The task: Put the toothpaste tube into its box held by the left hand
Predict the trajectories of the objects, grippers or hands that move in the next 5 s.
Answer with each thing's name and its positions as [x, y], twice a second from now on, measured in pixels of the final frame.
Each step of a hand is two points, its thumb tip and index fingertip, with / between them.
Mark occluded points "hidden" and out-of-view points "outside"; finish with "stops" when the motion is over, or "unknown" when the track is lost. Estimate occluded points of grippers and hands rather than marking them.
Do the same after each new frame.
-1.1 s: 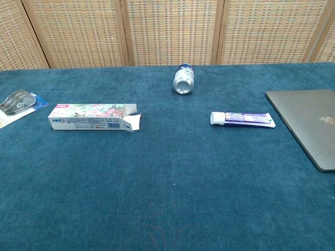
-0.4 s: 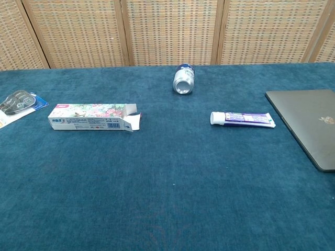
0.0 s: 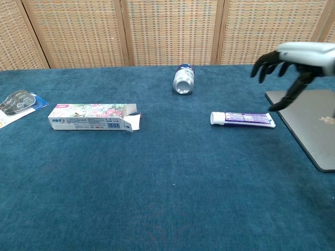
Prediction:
purple and white toothpaste tube: [242, 119] [242, 119] [242, 119] [243, 120] [249, 112] [284, 78] [304, 72] [311, 57] [317, 37] hidden hidden
floral toothpaste box: [93, 117] [93, 117] [93, 117] [93, 117] [93, 117] [93, 117] [93, 117] [97, 108] [114, 83] [157, 54] [185, 41]
left robot hand: outside outside outside outside outside [13, 105]/[42, 51] [71, 124]/[97, 83] [84, 120]/[100, 92] [103, 99]/[109, 69] [142, 78]/[145, 43] [173, 66]/[172, 30]
right robot hand: [269, 109]/[252, 76] [232, 122]/[222, 97] [244, 125]/[236, 107] [252, 128]/[246, 113] [254, 120]/[252, 106] [292, 87]/[289, 70] [315, 82]/[312, 65] [325, 68]/[322, 49] [334, 47]/[330, 26] outside outside

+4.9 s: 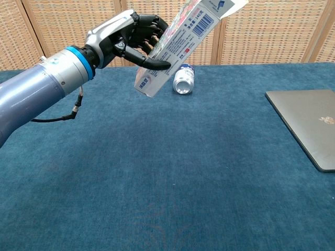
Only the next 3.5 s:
floral toothpaste box: [182, 41] [193, 43] [198, 42] [205, 46] [214, 44] [174, 46] [115, 89] [109, 117]
left robot hand: [171, 65]/[170, 30] [180, 67]/[179, 31] [185, 67]/[184, 30] [191, 72]/[191, 35] [196, 66]/[196, 35] [158, 66]/[161, 33] [100, 104]/[110, 75] [96, 130]/[106, 104]

